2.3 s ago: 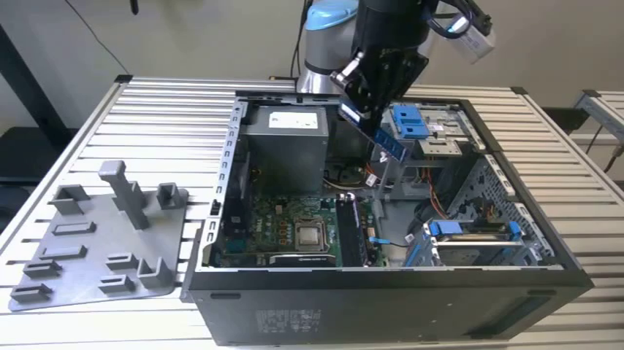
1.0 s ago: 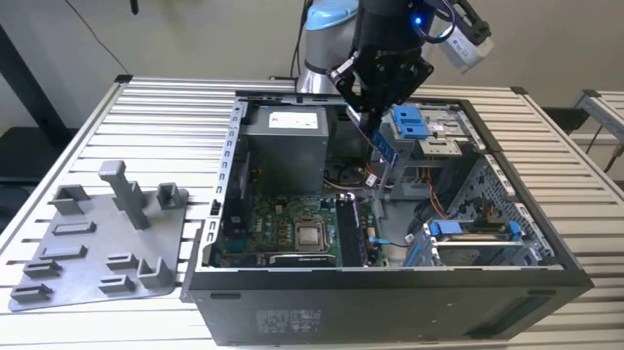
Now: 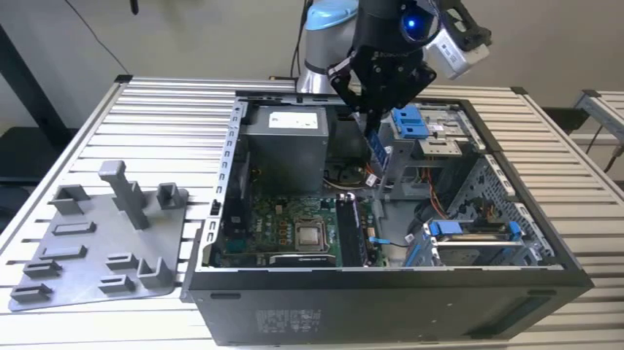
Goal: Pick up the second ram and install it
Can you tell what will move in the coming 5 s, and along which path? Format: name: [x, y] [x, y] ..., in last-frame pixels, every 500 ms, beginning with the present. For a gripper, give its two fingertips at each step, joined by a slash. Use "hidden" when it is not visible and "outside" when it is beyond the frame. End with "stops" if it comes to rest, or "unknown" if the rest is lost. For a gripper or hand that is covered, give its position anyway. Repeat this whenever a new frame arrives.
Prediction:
RAM stick with white label: [371, 133] [371, 134] [371, 134] [371, 134] [371, 134] [371, 134] [371, 136] [371, 138] [371, 141] [371, 145] [371, 149]
gripper: [371, 131]/[368, 131] [371, 132]/[368, 132] [371, 132]/[368, 132] [371, 133]/[367, 133] [371, 133]/[367, 133] [371, 133]/[367, 133] [371, 134]/[367, 134] [371, 135]/[367, 135] [371, 138]/[368, 138] [372, 141]/[369, 141] [372, 144]/[369, 144]

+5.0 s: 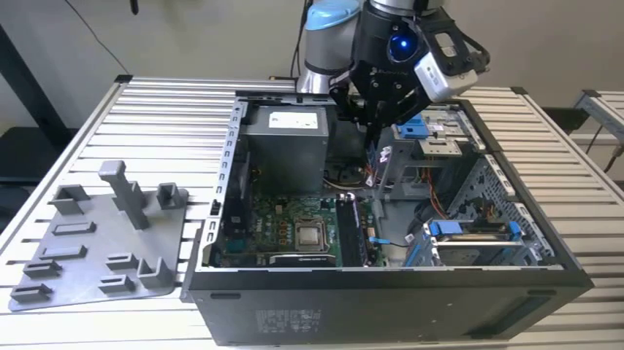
RAM stick with white label: [371, 149] [371, 152] [371, 153] [371, 153] [371, 155] [369, 160] [368, 166] [367, 171] [365, 175] [364, 180] [362, 185]
gripper: [372, 144]/[369, 144] [372, 146]/[368, 146] [372, 146]/[368, 146] [372, 147]/[368, 146] [371, 148]/[368, 148] [370, 153]/[367, 153] [369, 158]/[366, 158] [368, 163]/[365, 163] [367, 166]/[364, 166] [366, 170]/[363, 170] [364, 174]/[361, 174]

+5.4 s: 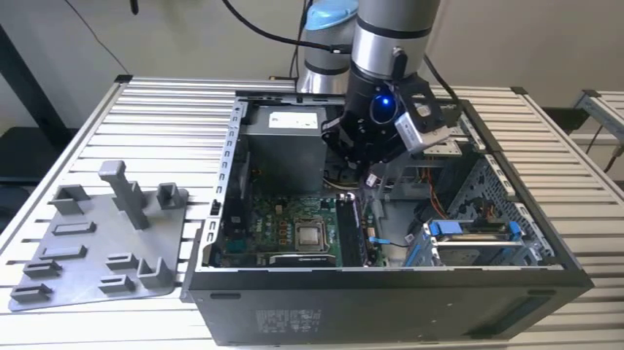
RAM stick with white label: [360, 190] [358, 194] [356, 199] [354, 203] [354, 206] [353, 209] [352, 214] [351, 218] [350, 221] [349, 224] [348, 226]
gripper: [362, 178]/[358, 177] [359, 182]/[356, 182] [357, 186]/[354, 186] [355, 190]/[352, 190] [354, 192]/[351, 192] [354, 195]/[351, 195] [352, 199]/[350, 199] [351, 204]/[348, 204] [350, 208]/[347, 208] [348, 212]/[345, 212] [348, 216]/[345, 216]

